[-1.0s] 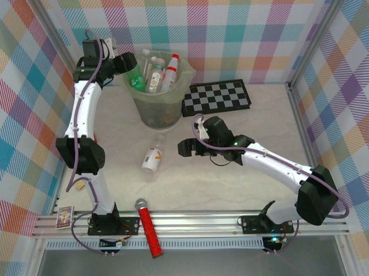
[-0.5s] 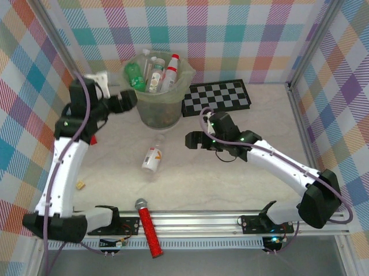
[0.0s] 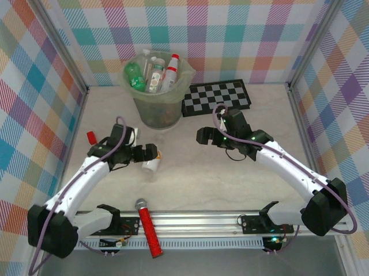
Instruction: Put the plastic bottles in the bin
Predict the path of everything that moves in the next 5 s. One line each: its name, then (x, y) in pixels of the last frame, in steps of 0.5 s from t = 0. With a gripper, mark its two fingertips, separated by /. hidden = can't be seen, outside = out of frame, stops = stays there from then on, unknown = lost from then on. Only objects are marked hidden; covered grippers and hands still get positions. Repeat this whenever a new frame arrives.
clear bottle with white and orange label: (153, 155) (153, 155) (148, 134) (142, 113) (140, 79) (142, 66) (146, 71) stops
robot's left gripper: (135, 155)/(154, 152) (146, 155)/(163, 154) (147, 157)/(158, 156) (136, 124)/(148, 124) (128, 75)/(138, 73) (135, 61)/(145, 60) (141, 75)/(149, 74) (141, 77)/(152, 75) (128, 66)/(145, 64) (135, 65)/(146, 63) (139, 69)/(149, 68)
robot's right gripper: (199, 136)/(217, 139) (200, 140)/(218, 142) (200, 141)/(218, 144) (200, 142)/(218, 144) (200, 142)/(218, 144) (201, 144)/(220, 147) (201, 144)/(220, 147) (201, 142)/(220, 145) (196, 122)/(214, 123) stops

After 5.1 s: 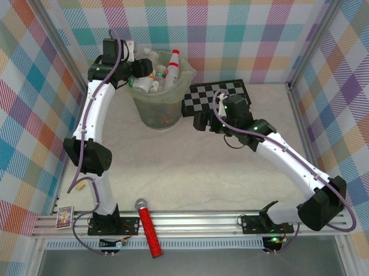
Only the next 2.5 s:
robot's left gripper: (138, 69)/(150, 67) (97, 83)/(121, 77) (96, 149)/(116, 139) (109, 141)/(128, 134) (112, 138)/(131, 134) (114, 137)/(133, 134)
robot's right gripper: (196, 120)/(215, 122) (220, 111)/(241, 113) (249, 134)/(270, 137) (248, 142)/(268, 145) (246, 134)/(266, 135) (245, 134)/(264, 135)

